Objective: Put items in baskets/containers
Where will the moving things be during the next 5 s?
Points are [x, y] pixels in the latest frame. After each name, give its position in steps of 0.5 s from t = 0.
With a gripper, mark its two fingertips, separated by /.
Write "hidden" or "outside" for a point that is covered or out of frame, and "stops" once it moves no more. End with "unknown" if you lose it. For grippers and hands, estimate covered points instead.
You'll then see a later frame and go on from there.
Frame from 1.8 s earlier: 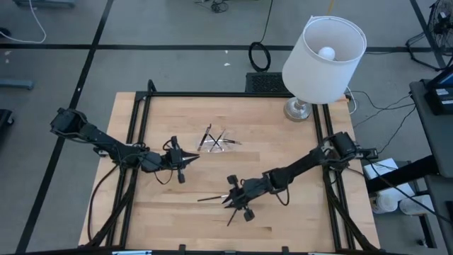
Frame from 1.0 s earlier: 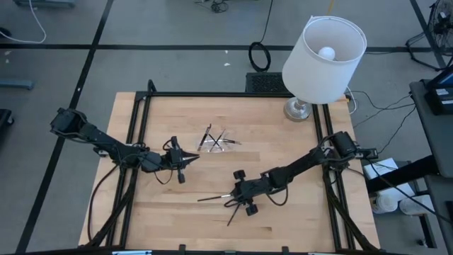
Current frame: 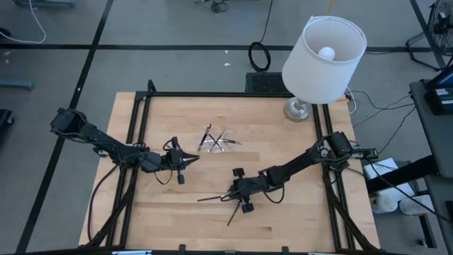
thin dark makeup brush: [214, 198] [214, 200] [214, 198] [214, 187] [227, 153] [241, 127] [244, 123] [240, 130] stops
robot's right gripper: [231, 197]/[230, 192] [233, 196]/[233, 195] [229, 196]/[229, 196] [228, 183]/[228, 183] [241, 153]/[241, 153] [261, 123]/[261, 123] [259, 120]/[259, 120] [253, 126]/[253, 126] [251, 129]/[251, 129] [249, 126]/[249, 126] [248, 128]/[248, 128]

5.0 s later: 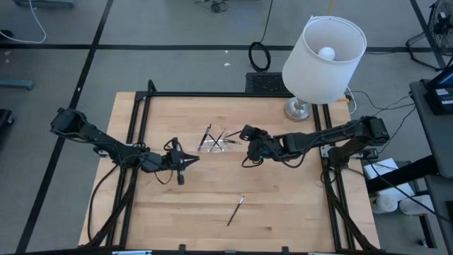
thin dark makeup brush: [237, 132] [235, 136] [230, 137] stops
robot's right gripper: [248, 128]/[248, 128] [246, 131]/[246, 131] [239, 130]/[239, 130] [240, 130]/[239, 130] [245, 120]/[245, 118] [253, 169]/[253, 168] [259, 171]/[259, 170] [259, 170]/[259, 170] [255, 181]/[255, 181] [238, 199]/[238, 199] [243, 206]/[242, 204]

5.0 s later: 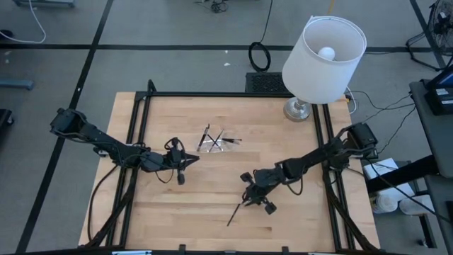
thin dark makeup brush: [236, 211] [236, 211] [234, 208] [234, 209] [232, 205] [230, 202] [229, 200] [224, 190] [216, 162] [221, 123] [229, 119]
robot's right gripper: [243, 206]/[242, 204] [245, 205]/[241, 199] [243, 200]/[240, 195] [245, 199]/[243, 195] [247, 196]/[246, 195] [243, 196]/[243, 196] [241, 198]/[241, 198] [236, 188]/[236, 188] [231, 161]/[231, 161] [236, 127]/[236, 127] [245, 116]/[245, 116]

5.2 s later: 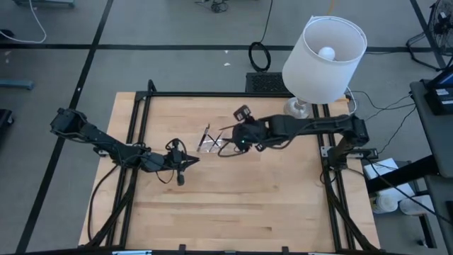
thin dark makeup brush: [233, 127] [227, 135] [225, 134] [224, 135] [220, 139] [218, 140] stops
robot's left gripper: [200, 158]/[200, 160] [199, 159]/[200, 160] [199, 158]/[200, 160] [199, 158]/[200, 160] [199, 158]/[200, 160] [199, 158]/[200, 160] [199, 158]/[200, 160] [199, 158]/[200, 160] [199, 158]/[200, 160] [199, 158]/[200, 160] [194, 166]/[194, 167]
robot's right gripper: [244, 123]/[244, 123] [234, 135]/[234, 135] [231, 131]/[231, 131] [230, 131]/[230, 131] [225, 135]/[225, 135] [224, 135]/[224, 135] [226, 135]/[223, 134] [226, 130]/[224, 129] [233, 129]/[232, 125] [250, 155]/[250, 154] [257, 155]/[257, 155]

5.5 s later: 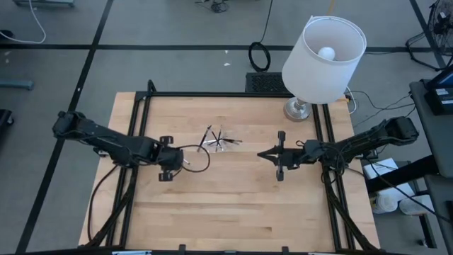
thin dark makeup brush: [176, 157] hidden hidden hidden [207, 198] [210, 197] [212, 195] [214, 193] stops
robot's left gripper: [176, 157]/[176, 162] [178, 153]/[176, 160] [176, 157]/[175, 163] [178, 169]/[178, 169] [199, 195]/[199, 195] [206, 198]/[206, 198] [210, 194]/[210, 194] [212, 192]/[212, 193] [213, 192]/[213, 193] [214, 193]/[214, 193] [216, 190]/[216, 191]
robot's right gripper: [258, 154]/[258, 154] [258, 157]/[258, 157] [258, 158]/[258, 158] [257, 158]/[257, 158] [257, 158]/[257, 158] [257, 158]/[257, 158] [255, 179]/[255, 179] [241, 198]/[240, 195] [234, 194]/[233, 189] stops

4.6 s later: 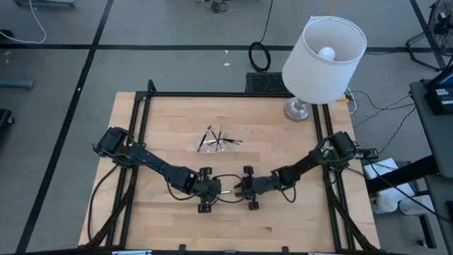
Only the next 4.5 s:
thin dark makeup brush: [215, 193] [217, 192] [218, 190] [220, 189] [224, 185] [233, 172] [238, 163] [238, 161] [234, 167] [230, 175]
robot's left gripper: [214, 193]/[214, 193] [217, 190]/[217, 190] [219, 188]/[219, 188] [220, 189]/[220, 190] [220, 188]/[220, 192] [219, 183]/[219, 187] [218, 186]/[218, 191] stops
robot's right gripper: [234, 193]/[233, 188] [233, 192]/[233, 188] [232, 191]/[232, 187] [234, 188]/[234, 188] [235, 188]/[235, 188] [239, 183]/[239, 183] [250, 174]/[251, 168] [254, 165]/[255, 160] [253, 169]/[253, 164] [247, 184]/[247, 177]

